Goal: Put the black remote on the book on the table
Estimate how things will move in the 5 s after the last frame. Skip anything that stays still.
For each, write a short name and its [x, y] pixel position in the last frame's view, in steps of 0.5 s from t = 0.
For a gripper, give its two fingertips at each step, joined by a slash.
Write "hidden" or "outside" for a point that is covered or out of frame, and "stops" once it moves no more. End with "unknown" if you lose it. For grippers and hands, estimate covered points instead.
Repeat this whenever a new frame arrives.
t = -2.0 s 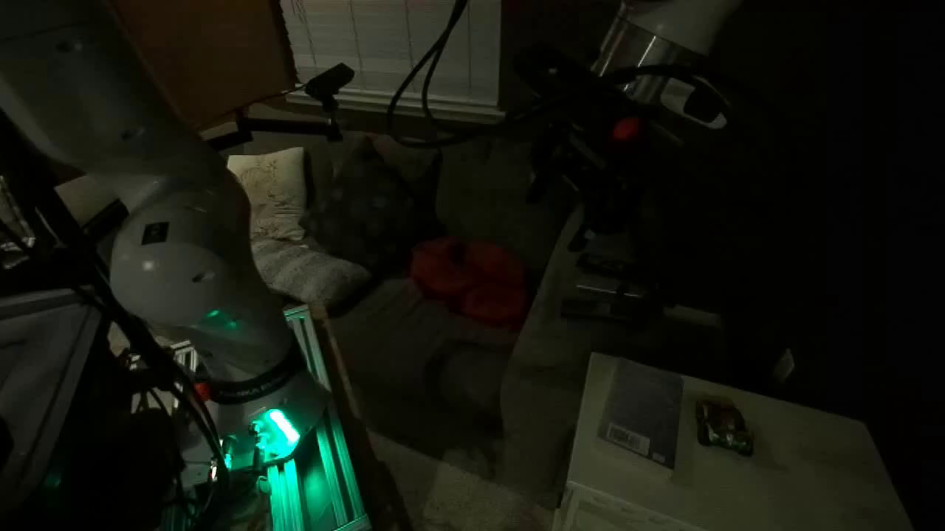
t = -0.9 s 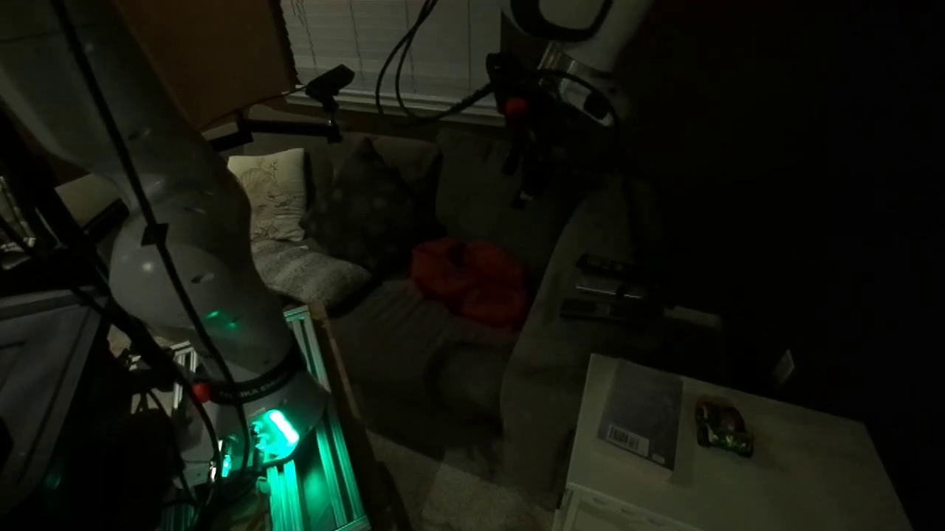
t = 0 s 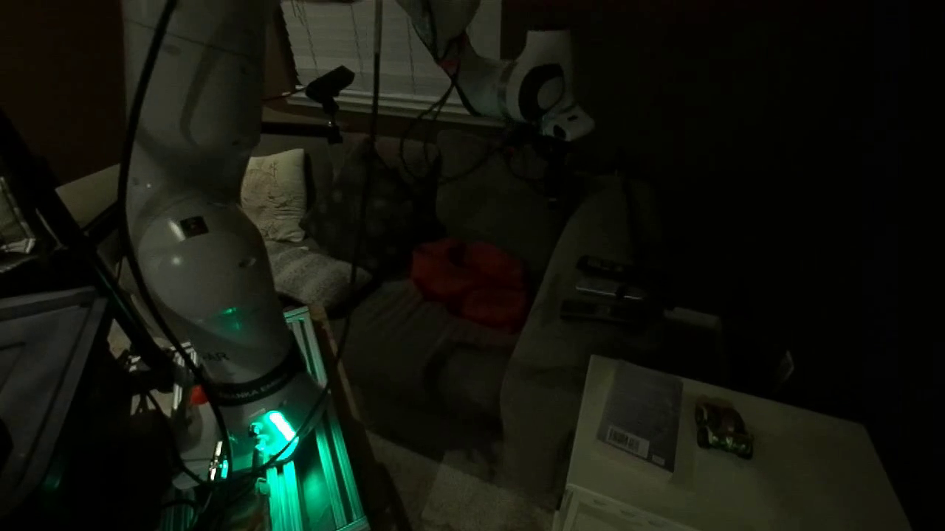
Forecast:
black remote control: [622, 273] [622, 273] [622, 273] [622, 273] [622, 273] [622, 273] [622, 273] [622, 273] [618, 267] [612, 257] [607, 247]
robot gripper: [546, 189]/[554, 211] [568, 223]/[570, 248] [571, 228]/[570, 253] [574, 232]/[573, 256] [579, 237]/[577, 261] [582, 243]/[581, 267] [586, 250]/[584, 272] [592, 256]/[588, 275] [593, 250]/[587, 267] [591, 239]/[584, 255] [590, 227]/[581, 242]

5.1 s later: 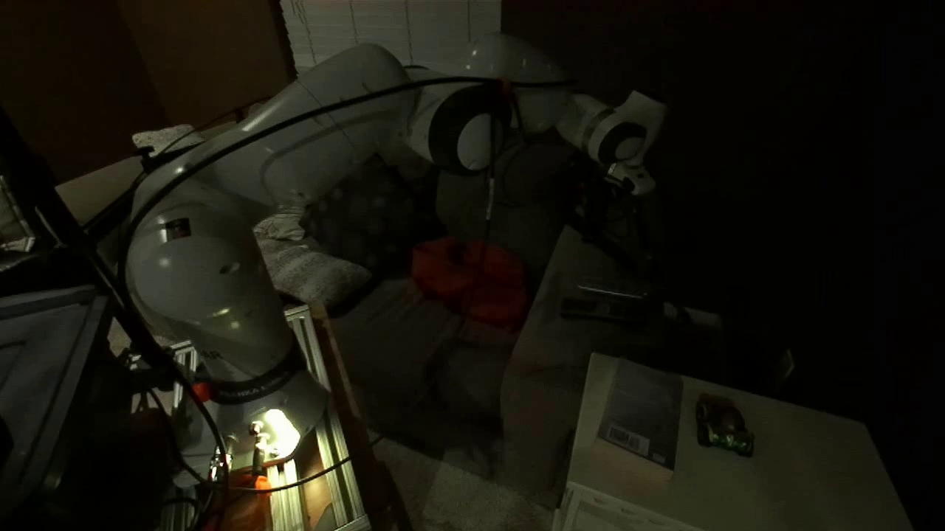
black remote control: [605, 245] [601, 226] [597, 207] [601, 191] [630, 197] [649, 219] [673, 239] [697, 258] [721, 289] [735, 343] [709, 389]
robot gripper: [589, 224]/[580, 239] [590, 204]/[578, 217] [590, 184]/[576, 196] [597, 167]/[581, 177] [627, 167]/[609, 177] [649, 184]/[629, 196] [672, 205]/[652, 216] [696, 225]/[676, 236] [716, 257]/[695, 267] [730, 308]/[705, 318] [708, 354]/[681, 362]

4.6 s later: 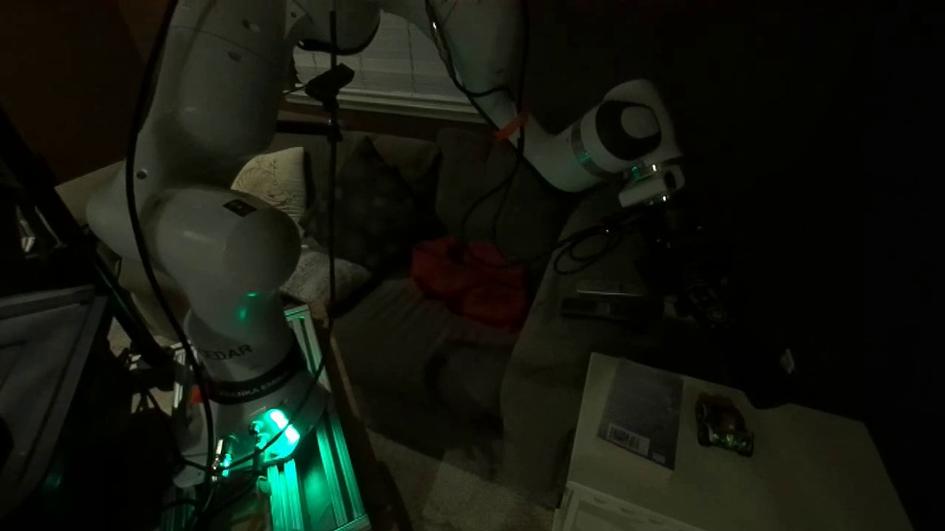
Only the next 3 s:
black remote control: [737, 354] [702, 398] [687, 414] [673, 409] [663, 412] [654, 414] [645, 406]
robot gripper: [732, 319]/[707, 329] [702, 363]/[674, 370] [694, 378]/[663, 382] [684, 375]/[651, 378] [678, 378]/[643, 380] [671, 382]/[636, 382] [661, 375]/[626, 375]

